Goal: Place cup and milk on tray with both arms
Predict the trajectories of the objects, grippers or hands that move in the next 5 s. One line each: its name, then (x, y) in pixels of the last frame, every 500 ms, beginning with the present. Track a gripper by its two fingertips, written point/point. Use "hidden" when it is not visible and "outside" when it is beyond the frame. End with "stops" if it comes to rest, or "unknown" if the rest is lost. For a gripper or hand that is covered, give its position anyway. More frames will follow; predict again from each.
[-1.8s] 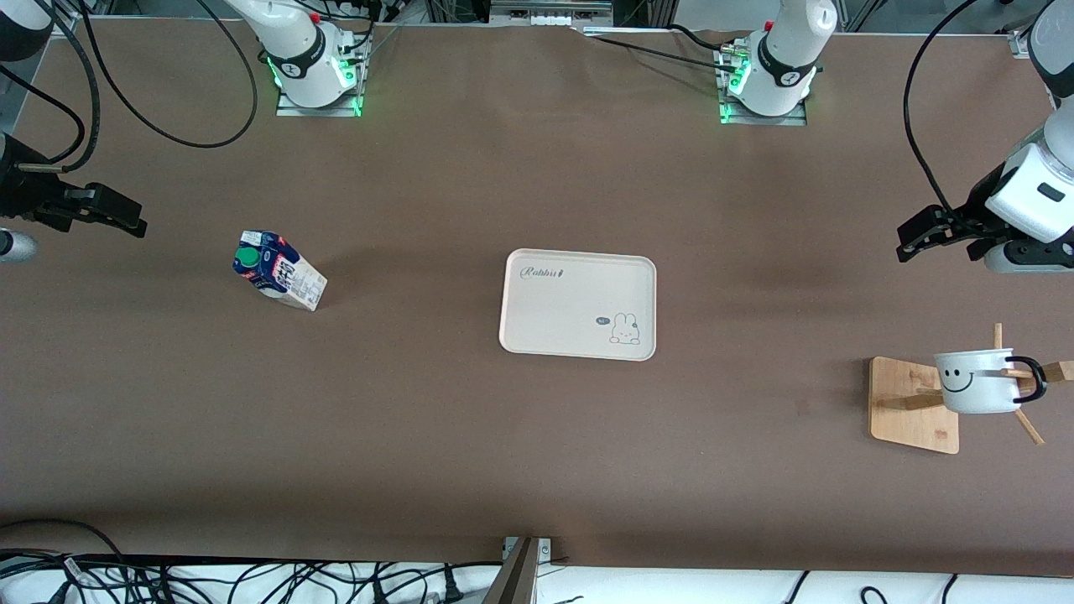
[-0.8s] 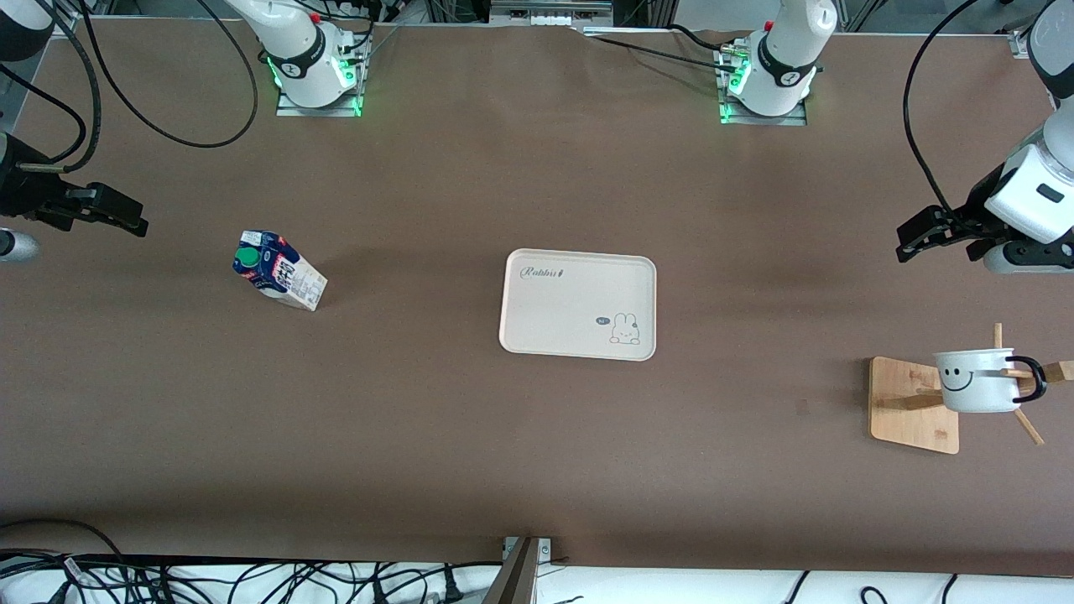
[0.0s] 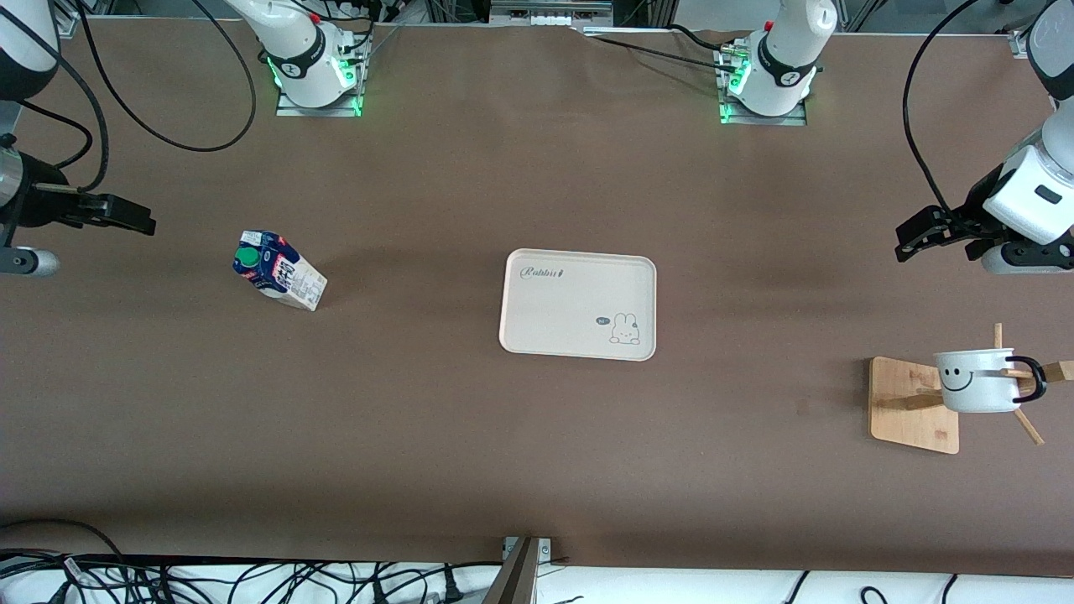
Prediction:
robot's left gripper: (900, 256)/(964, 255) (899, 255)/(963, 254) (899, 255)/(963, 254) (899, 256)/(963, 255) (901, 258)/(964, 256) (900, 262)/(962, 260) (900, 267)/(964, 265) (902, 302)/(961, 298) stops
robot's right gripper: (85, 222)/(150, 229) (125, 246)/(185, 251) (180, 272)/(234, 275) (199, 284)/(251, 287) (207, 282)/(258, 284) (208, 276)/(259, 278) (212, 272)/(262, 274) (221, 267)/(269, 269) (225, 259)/(272, 262) stops

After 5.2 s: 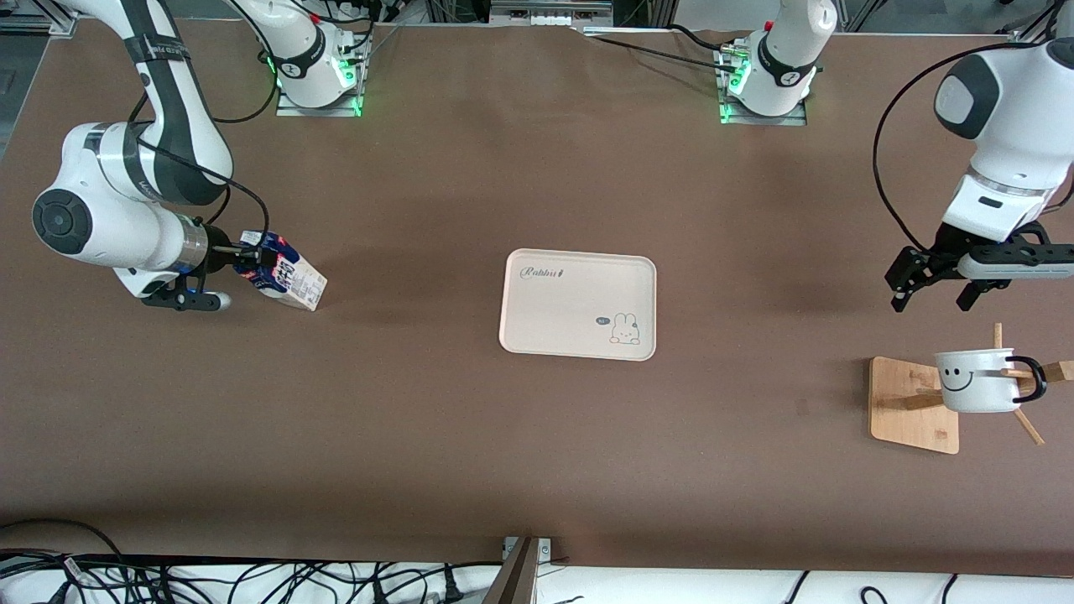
blue and white milk carton: (280, 272) (276, 270) (275, 262) (348, 268) (434, 285) (466, 285) (486, 275) (500, 274) (499, 276) (495, 271) (520, 278)
robot's left gripper: (898, 309)/(958, 308) (912, 329)/(973, 327) (909, 350)/(968, 347) (913, 374)/(973, 372) (911, 381)/(971, 379) (918, 376)/(979, 373) (922, 370)/(981, 367) (935, 374)/(973, 371) (942, 375)/(954, 375) (943, 376)/(948, 375) (926, 381)/(932, 381)
robot's right gripper: (237, 258)/(272, 261) (246, 259)/(267, 261) (245, 249)/(266, 250) (311, 239)/(334, 237) (406, 257)/(428, 256) (444, 257)/(466, 259) (463, 246)/(484, 250) (482, 242)/(504, 245) (477, 240)/(499, 237) (478, 241)/(502, 238) (503, 250)/(526, 248)

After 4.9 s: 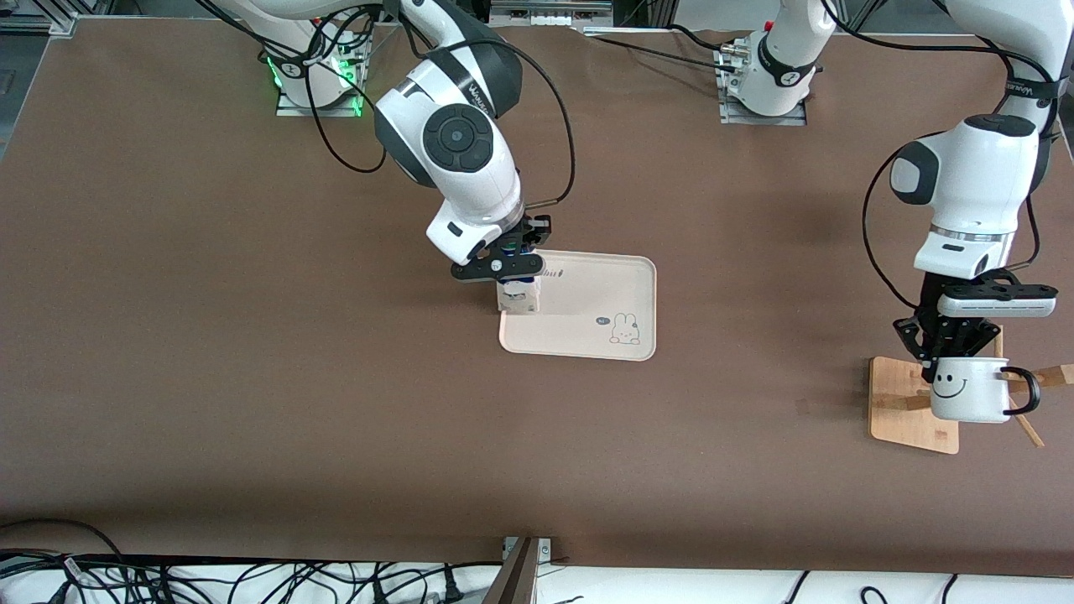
white smiley mug: (977, 389) (945, 392) (898, 384) (850, 363) (824, 345) (811, 335) (789, 321) (720, 305) (663, 295) (652, 294) (641, 294)
robot's left gripper: (929, 381)/(935, 381) (902, 382)/(908, 382) (849, 371)/(855, 372) (813, 334)/(819, 335) (795, 318)/(800, 319) (783, 304)/(788, 306) (767, 292)/(772, 293) (705, 274)/(709, 276) (635, 271)/(639, 273) (611, 272)/(615, 274) (615, 276)/(618, 278)
robot's right gripper: (501, 250)/(524, 248) (511, 248)/(534, 246) (518, 247)/(540, 245) (521, 250)/(543, 248) (515, 257)/(537, 255) (516, 261)/(542, 259) (507, 264)/(555, 260) (464, 228)/(521, 223) (364, 240)/(424, 245) (283, 268)/(341, 284) (231, 299)/(287, 313)

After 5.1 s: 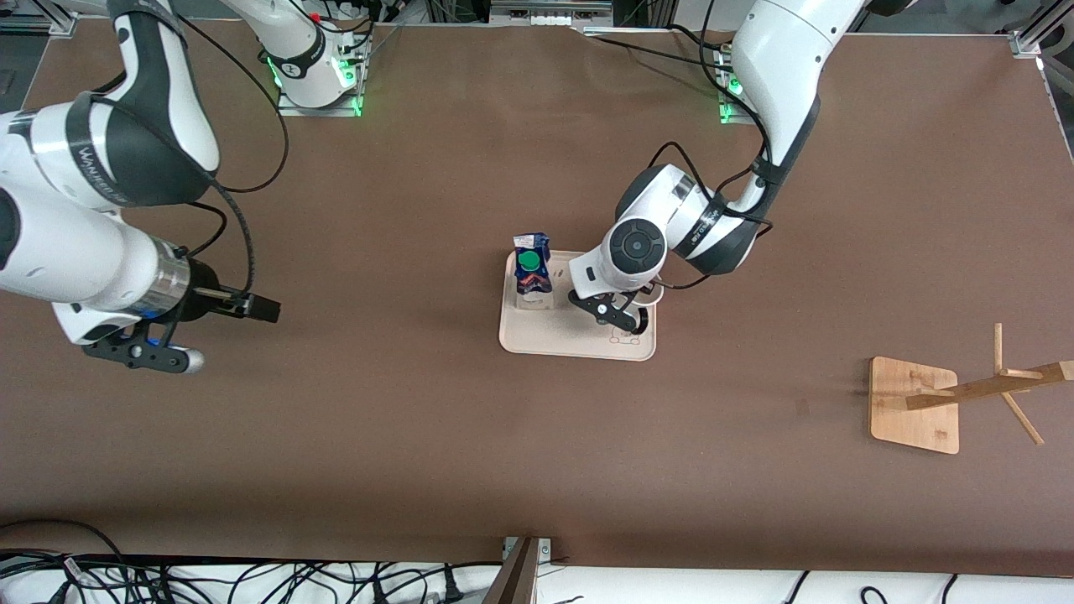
robot's left gripper: (614, 275)/(618, 277) (612, 275)/(617, 277) (602, 278)/(625, 288) (629, 287)/(677, 304) (784, 278)/(846, 284) (891, 244)/(956, 239) (888, 244)/(953, 239) (896, 248)/(961, 241) (908, 254)/(974, 246) (891, 258)/(956, 252) (892, 258)/(958, 252)
robot's right gripper: (218, 303)/(274, 315) (161, 326)/(218, 334) (161, 331)/(219, 336) (130, 319)/(191, 326) (85, 277)/(151, 288) (93, 270)/(158, 280) (93, 268)/(156, 278) (103, 269)/(171, 271) (158, 267)/(220, 266) (148, 261)/(210, 262) (132, 261)/(196, 262)

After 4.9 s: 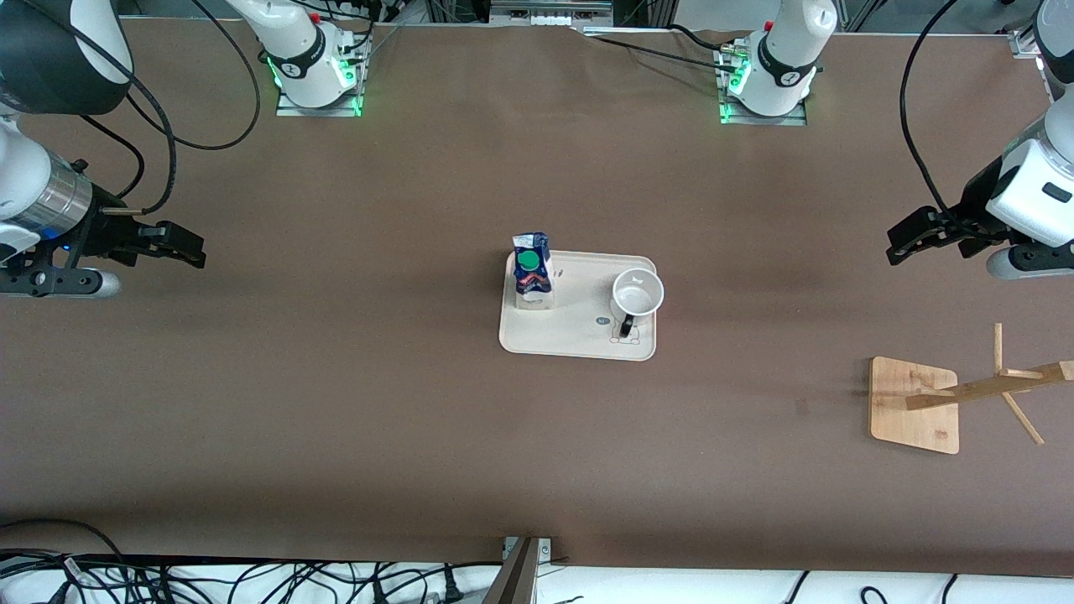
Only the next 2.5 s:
robot's right gripper: (136, 261)/(199, 262) (114, 252)/(183, 248) (83, 231)/(151, 235) (75, 232)/(143, 236) (62, 234)/(130, 240) (75, 235)/(141, 240)

